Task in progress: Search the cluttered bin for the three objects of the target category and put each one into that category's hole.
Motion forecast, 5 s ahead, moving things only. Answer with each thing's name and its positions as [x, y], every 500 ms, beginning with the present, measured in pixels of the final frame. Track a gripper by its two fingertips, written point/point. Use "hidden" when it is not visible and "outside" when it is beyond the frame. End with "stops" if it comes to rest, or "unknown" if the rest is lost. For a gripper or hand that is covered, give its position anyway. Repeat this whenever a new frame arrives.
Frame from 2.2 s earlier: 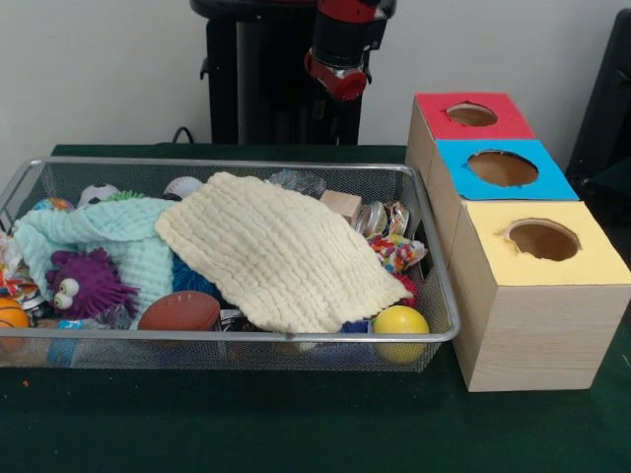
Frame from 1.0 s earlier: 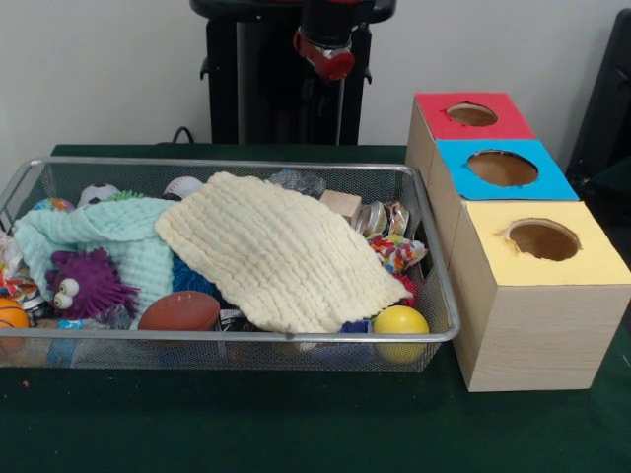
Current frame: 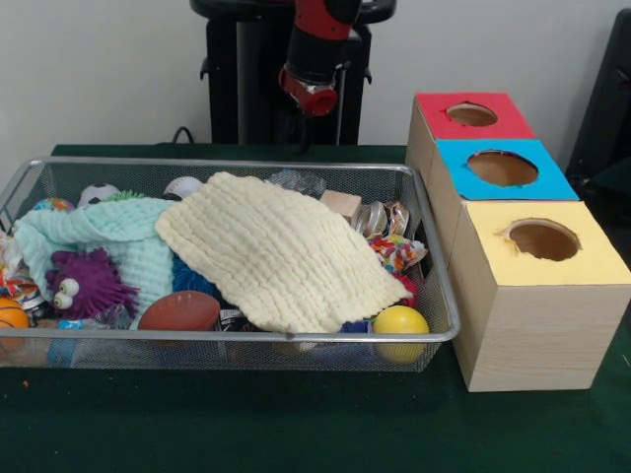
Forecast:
gripper: [298, 146]/[286, 134] [297, 150]/[285, 137] [297, 150]/[285, 138] [296, 151]/[284, 140] [295, 153]/[282, 141] [296, 155]/[283, 144] [295, 155]/[282, 145] [295, 155]/[282, 144] [295, 155]/[282, 143] [328, 120]/[317, 104] [343, 100]/[330, 84]

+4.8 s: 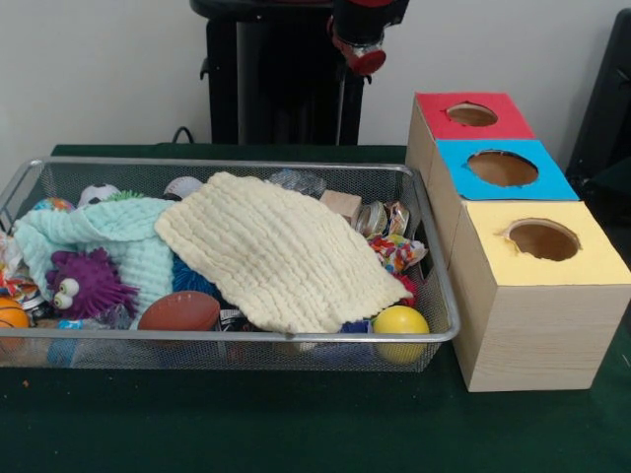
gripper: [349, 97]/[337, 80] [331, 117]/[316, 105] [330, 141]/[313, 131] [320, 158]/[304, 148] [319, 158]/[303, 148] [319, 158]/[302, 148] [319, 157]/[302, 147] [304, 136]/[290, 123] [301, 123]/[287, 108] [294, 131]/[279, 117] [286, 136]/[271, 123]

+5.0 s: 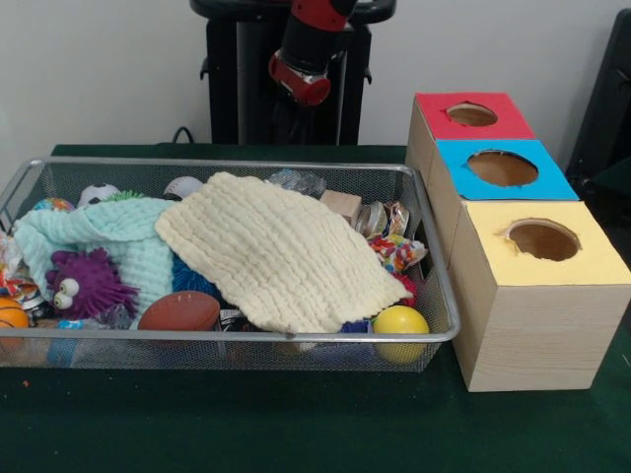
gripper: [287, 135]/[272, 122] [278, 143]/[264, 130] [278, 144]/[264, 132] [278, 145]/[264, 132] [279, 145]/[264, 132] [279, 145]/[265, 131] [280, 145]/[268, 130] [300, 142]/[289, 127] [321, 118]/[309, 103] [324, 129]/[311, 115] [318, 149]/[305, 135]

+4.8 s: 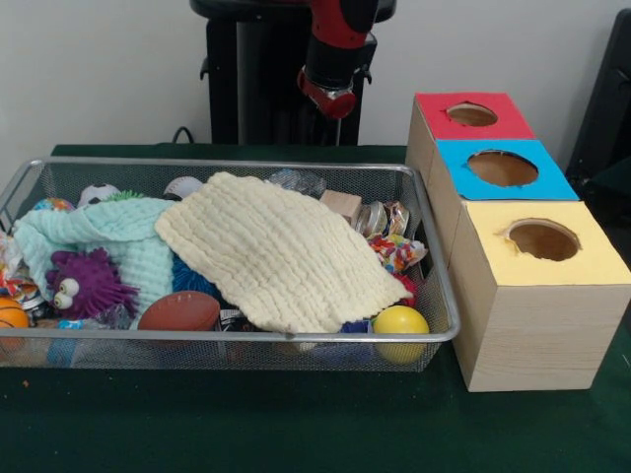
gripper: [319, 145]/[306, 132] [316, 153]/[303, 140] [315, 155]/[302, 143] [314, 163]/[299, 152] [313, 165]/[296, 154] stops

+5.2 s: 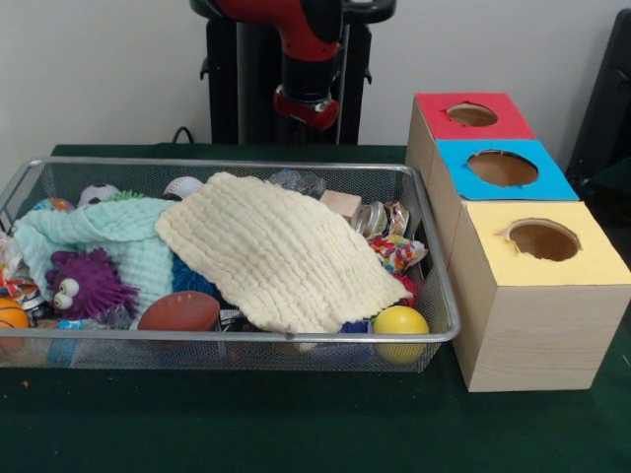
gripper: [310, 160]/[291, 152] [300, 140]/[282, 129] [293, 123]/[276, 111] [298, 139]/[281, 129] [296, 155]/[279, 147] [294, 166]/[277, 159] [294, 166]/[276, 159] [292, 169]/[274, 162] [287, 175]/[270, 168] stops

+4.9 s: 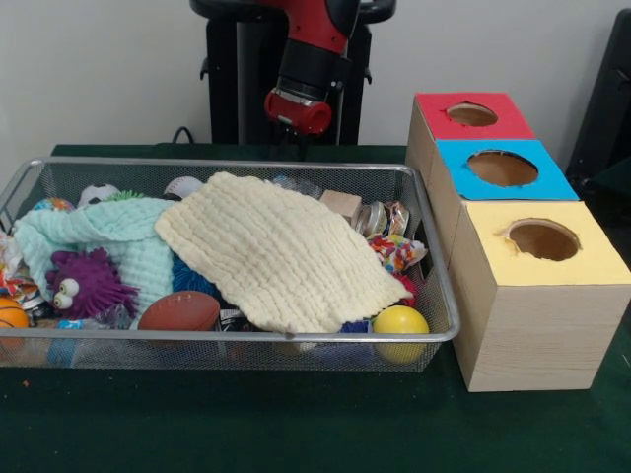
gripper: [287, 175]/[270, 166] [288, 174]/[271, 165] [278, 167]/[278, 167] [278, 167]/[278, 167] [281, 164]/[281, 164] [312, 110]/[312, 110] [316, 107]/[316, 107] [312, 130]/[312, 130] [300, 163]/[300, 163] [300, 173]/[282, 165] [300, 173]/[281, 165]

